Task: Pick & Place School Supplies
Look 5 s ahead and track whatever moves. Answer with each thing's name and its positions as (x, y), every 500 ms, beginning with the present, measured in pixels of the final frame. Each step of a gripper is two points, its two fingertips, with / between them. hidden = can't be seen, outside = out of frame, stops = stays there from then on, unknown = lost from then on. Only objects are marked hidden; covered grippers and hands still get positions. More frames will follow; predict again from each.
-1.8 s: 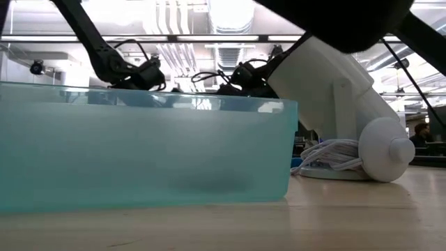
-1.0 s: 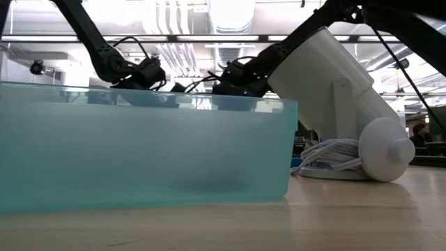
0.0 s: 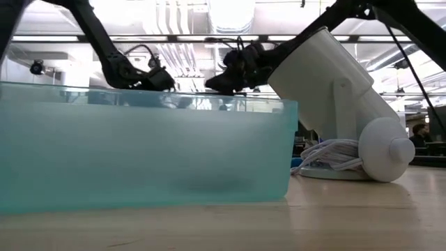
robot's left gripper: (192, 146)/(197, 140) (207, 160)/(212, 154) (230, 159)/(235, 153) (238, 153)/(243, 147) (231, 137)/(237, 131) (203, 151)/(209, 148) (204, 158)/(211, 154) (211, 159)/(217, 155) (226, 161)/(232, 156) (237, 148)/(242, 142) (237, 147)/(242, 141)
robot's right gripper: (207, 82)/(206, 84) (224, 85)/(223, 87) (251, 81)/(250, 83) (259, 83)/(258, 85) (258, 83)/(258, 85) (258, 83)/(258, 84) (258, 81)/(257, 82) (257, 81)/(257, 82) (258, 81)/(257, 83) (264, 101)/(263, 103) (259, 120)/(259, 122)

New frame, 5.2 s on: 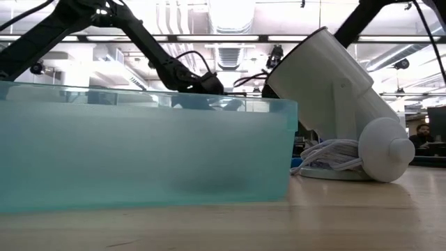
robot's left gripper: (236, 147)/(241, 141) (232, 149)/(237, 144) (231, 150)/(236, 145) (228, 152)/(234, 147) (228, 152)/(234, 147) (228, 153)/(233, 148) (228, 153)/(234, 148) (230, 152)/(235, 147) (234, 151)/(240, 145) (234, 152)/(239, 146) (232, 159)/(238, 154)
robot's right gripper: (258, 129)/(258, 131) (256, 139)/(256, 141) (251, 140)/(252, 142) (257, 151)/(258, 154) (255, 151)/(256, 153) (255, 152)/(257, 154) (257, 157)/(258, 159) (259, 160)/(260, 161) stops

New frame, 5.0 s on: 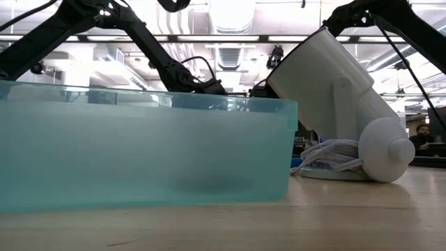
small tan block: hidden hidden hidden hidden hidden hidden (184, 96) (132, 77) (79, 89) hidden hidden
robot's left gripper: (232, 159)/(238, 154) (234, 157)/(240, 152) (243, 149)/(248, 143) (243, 149)/(245, 146) (242, 150)/(244, 148) (239, 138)/(241, 136) (207, 104)/(209, 102) (127, 69)/(130, 68) (78, 85)/(82, 85) (85, 122)/(89, 122) (85, 126)/(90, 126)
robot's right gripper: (260, 161)/(261, 162) (261, 161)/(262, 163) (263, 163)/(264, 164) (261, 155)/(262, 156) (259, 139)/(260, 141) (256, 114)/(257, 115) (261, 114)/(261, 115) (256, 111)/(256, 112) (254, 110)/(255, 111) stops

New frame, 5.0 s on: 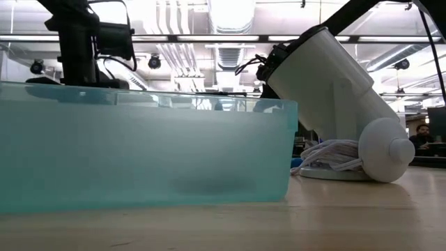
robot's left gripper: (85, 126)/(90, 126) (88, 125)/(93, 125) (78, 125)/(85, 126) (49, 123)/(61, 126) (65, 120)/(80, 122) (158, 85)/(166, 77) (175, 66)/(181, 58) (177, 65)/(181, 60) (178, 58)/(182, 51) (174, 23)/(177, 14) (175, 25)/(178, 15)
robot's right gripper: (253, 109)/(253, 110) (253, 109)/(253, 110) (253, 109)/(253, 110) (253, 109)/(254, 110) (255, 112)/(255, 113) (257, 115)/(257, 116) (251, 98)/(251, 100) (240, 95)/(239, 97) (234, 93)/(233, 94) (227, 114)/(225, 114) (227, 127)/(226, 127)

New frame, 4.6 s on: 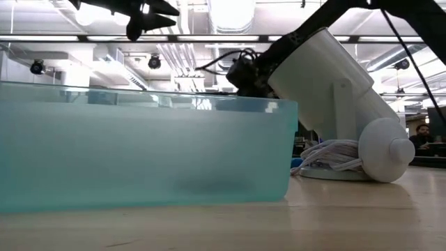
white spotlight lamp with coiled cord: (339, 109) (339, 109) (339, 109) (349, 107) stops
robot's left gripper: (174, 24)/(178, 14) (175, 25)/(178, 16) (175, 27)/(178, 18) (176, 32)/(180, 23) (180, 39)/(184, 30) stops
robot's right gripper: (227, 119)/(225, 120) (228, 133)/(226, 133) (243, 147)/(241, 148) (248, 155)/(246, 156) (246, 164)/(245, 165) (237, 159)/(236, 159) (241, 154)/(241, 155) (238, 135)/(238, 136) (236, 137)/(236, 138) (239, 146)/(240, 147) (241, 153)/(242, 154)

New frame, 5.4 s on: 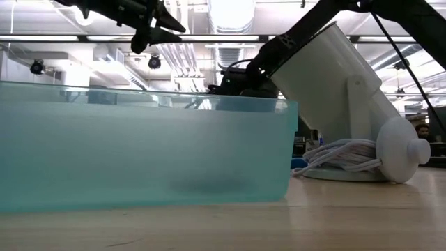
robot's left gripper: (180, 39)/(184, 30) (180, 39)/(184, 30) (180, 39)/(184, 30) (180, 39)/(184, 30) (171, 63)/(178, 53) (181, 104)/(190, 95) (189, 131)/(199, 122) (194, 135)/(204, 126) (202, 121)/(211, 112) (193, 63)/(200, 54) (188, 56)/(194, 48)
robot's right gripper: (243, 161)/(243, 162) (247, 165)/(247, 166) (245, 167)/(246, 168) (237, 156)/(237, 156) (227, 110)/(227, 110) (224, 99)/(224, 100) (236, 106)/(236, 107) (241, 130)/(241, 131) (240, 121)/(241, 122) (227, 146)/(228, 147) (235, 147)/(236, 148)

